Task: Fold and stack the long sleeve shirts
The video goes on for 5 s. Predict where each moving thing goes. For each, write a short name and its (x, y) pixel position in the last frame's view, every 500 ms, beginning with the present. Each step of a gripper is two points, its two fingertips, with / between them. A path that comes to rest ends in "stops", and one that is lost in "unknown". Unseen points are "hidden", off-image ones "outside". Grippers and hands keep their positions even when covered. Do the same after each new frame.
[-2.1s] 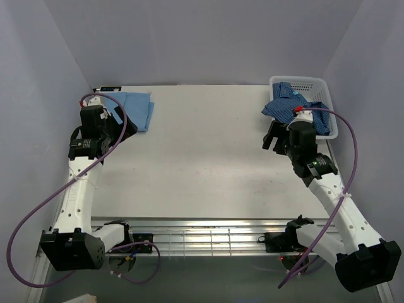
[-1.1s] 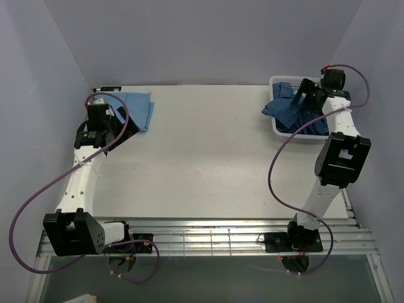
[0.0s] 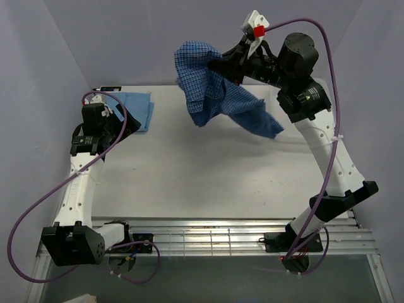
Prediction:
dark blue plaid shirt: (218, 93) (212, 151) (211, 157) (211, 157) (211, 157) (208, 149) (200, 122) (198, 105) (197, 130) (192, 156) (191, 159)
robot's left gripper: (122, 135)/(140, 124) (120, 140)/(138, 128) (143, 161)/(157, 149) (153, 155)/(166, 143) (169, 147)/(175, 143) (170, 140)/(170, 140) (123, 63)/(123, 63) (54, 48)/(54, 48) (30, 44)/(30, 44) (121, 142)/(134, 131) (114, 123)/(129, 109)
robot's right gripper: (210, 60)/(211, 59) (243, 124)/(250, 121) (245, 141)/(263, 135) (232, 149)/(250, 141) (218, 142)/(237, 136) (241, 143)/(241, 142) (307, 88)/(307, 88) (380, 72)/(381, 72) (399, 73)/(400, 73) (266, 120)/(267, 120) (249, 102)/(270, 97)

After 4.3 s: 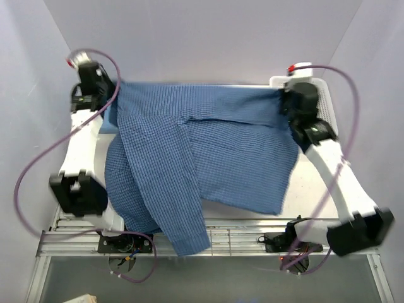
dark blue plaid shirt: (193, 155) (191, 158) (190, 162) (189, 163) (189, 163) (189, 163) (189, 163) (189, 162) (186, 157) (188, 159) (188, 161)
robot's left gripper: (114, 87)/(114, 87) (114, 126)/(129, 113) (133, 142)/(147, 129) (149, 200)/(166, 187) (150, 214)/(166, 202) (159, 198)/(162, 196) (166, 180)/(166, 180) (170, 138)/(170, 138) (174, 69)/(174, 69) (146, 61)/(156, 51) (162, 90)/(176, 83)
robot's right gripper: (286, 98)/(287, 98) (250, 106)/(268, 102) (243, 130)/(263, 124) (241, 169)/(259, 167) (240, 170)/(258, 169) (239, 171)/(258, 170) (240, 171)/(259, 171) (238, 179)/(258, 178) (250, 179)/(251, 179) (252, 185)/(253, 185) (241, 160)/(260, 156)

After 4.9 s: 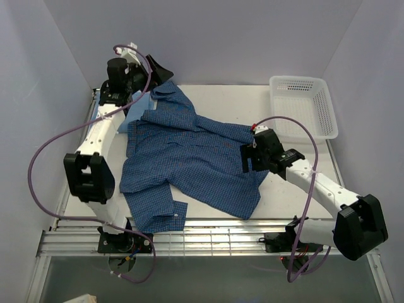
dark blue plaid shirt: (188, 161) (190, 162) (191, 163) (193, 165) (193, 168) (194, 171) (195, 171) (196, 170) (196, 170) (202, 155) (203, 141)
robot's left gripper: (159, 82)/(173, 75) (181, 154)/(195, 146) (183, 168)/(197, 160) (184, 180)/(197, 171) (181, 192)/(194, 182) (181, 193)/(194, 182) (181, 192)/(195, 182) (178, 161)/(194, 154) (168, 158)/(185, 152) (176, 135)/(191, 129) (184, 115)/(197, 109)
robot's right gripper: (243, 167)/(262, 163) (225, 142)/(242, 138) (220, 136)/(237, 135) (223, 112)/(239, 109) (214, 129)/(224, 117) (224, 143)/(234, 129) (236, 110)/(250, 99) (232, 115)/(249, 105) (235, 165)/(252, 159) (240, 143)/(257, 139) (244, 118)/(260, 112)

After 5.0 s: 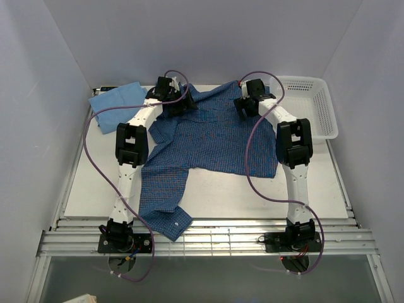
dark blue plaid shirt: (203, 140) (203, 140) (203, 140) (203, 140) (203, 140) (203, 140) (203, 140) (203, 140) (198, 139) (191, 138) (191, 138)
robot's left gripper: (184, 115)/(198, 109) (181, 117)/(196, 112) (138, 127)/(152, 115) (116, 132)/(125, 117) (100, 120)/(109, 105) (108, 121)/(117, 107) (144, 124)/(157, 113) (152, 125)/(156, 121) (151, 107)/(151, 107) (115, 89)/(131, 80) (125, 123)/(140, 112)
robot's right gripper: (244, 118)/(260, 112) (237, 113)/(253, 104) (235, 148)/(252, 142) (238, 152)/(254, 146) (243, 157)/(259, 150) (243, 155)/(260, 149) (246, 164)/(264, 160) (246, 164)/(264, 160) (247, 166)/(265, 161) (247, 166)/(265, 161) (241, 163)/(258, 158)

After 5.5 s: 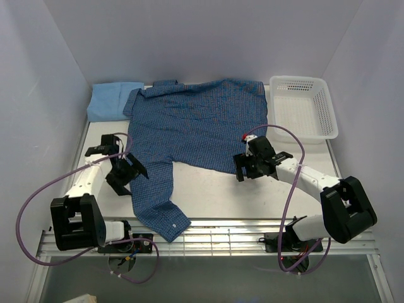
dark blue plaid shirt: (191, 138) (192, 138) (192, 136) (193, 135) (199, 140) (202, 140) (204, 135) (205, 131) (205, 128) stops
robot's left gripper: (132, 193)/(148, 177) (144, 209)/(156, 196) (156, 188)/(156, 188) (161, 179)/(161, 179) (165, 197)/(165, 197) (169, 177)/(169, 177) (173, 132)/(173, 132) (176, 109)/(176, 109) (177, 101)/(177, 101) (173, 92)/(173, 92) (172, 90)/(172, 90)
robot's right gripper: (237, 177)/(255, 172) (238, 175)/(256, 172) (240, 173)/(260, 171) (243, 173)/(253, 173) (259, 186)/(259, 186) (263, 200)/(264, 200) (266, 165)/(266, 165) (269, 146)/(269, 146) (270, 136)/(271, 136) (269, 130)/(269, 130) (268, 129)/(269, 129)

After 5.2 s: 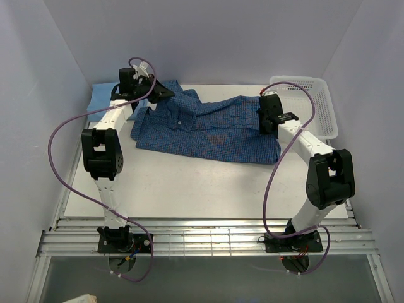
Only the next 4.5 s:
dark blue plaid shirt: (205, 127) (205, 128) (206, 128) (205, 137) (205, 147) (205, 157) stops
robot's left gripper: (173, 95)/(174, 94) (165, 118)/(176, 108) (158, 142)/(170, 131) (155, 150)/(167, 138) (150, 193)/(162, 178) (138, 173)/(152, 158) (133, 178)/(146, 162) (138, 186)/(150, 169) stops
robot's right gripper: (265, 130)/(271, 129) (244, 128)/(260, 125) (240, 151)/(252, 148) (243, 163)/(255, 160) (249, 174)/(262, 173) (213, 169)/(230, 159) (158, 168)/(174, 155) (159, 167)/(175, 156) (172, 162)/(172, 162) (198, 158)/(198, 158)

